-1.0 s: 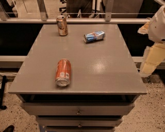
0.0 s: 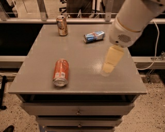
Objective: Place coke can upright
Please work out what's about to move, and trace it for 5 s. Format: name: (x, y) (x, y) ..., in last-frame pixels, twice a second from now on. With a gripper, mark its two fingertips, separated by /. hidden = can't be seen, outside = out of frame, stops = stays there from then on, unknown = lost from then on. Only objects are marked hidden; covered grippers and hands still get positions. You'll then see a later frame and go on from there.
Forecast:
red coke can: (61, 73) (61, 73) (61, 73) (61, 73) (61, 73) (61, 73) (61, 73) (61, 73) (61, 73) (63, 70) (67, 61)
robot gripper: (104, 75)/(112, 32) (85, 72)/(99, 32) (73, 70)/(91, 31) (71, 69)/(90, 32) (56, 67)/(84, 42) (44, 66)/(80, 52) (41, 67)/(80, 60) (40, 69)/(80, 64) (44, 72)/(77, 69) (54, 70)/(72, 67) (58, 60)/(76, 56)

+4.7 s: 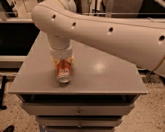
red coke can: (64, 68) (68, 57) (68, 49) (64, 41) (65, 38) (70, 39) (70, 41) (67, 43) (68, 45) (69, 46) (72, 48)
robot gripper: (55, 68)/(73, 65) (59, 56)/(78, 52) (58, 46)/(73, 41) (53, 36)/(63, 31) (53, 32)/(61, 27) (59, 32)/(67, 27) (59, 38)/(69, 29) (56, 43)/(68, 30) (57, 45)/(68, 32) (59, 46)/(69, 33) (63, 49)/(73, 36)

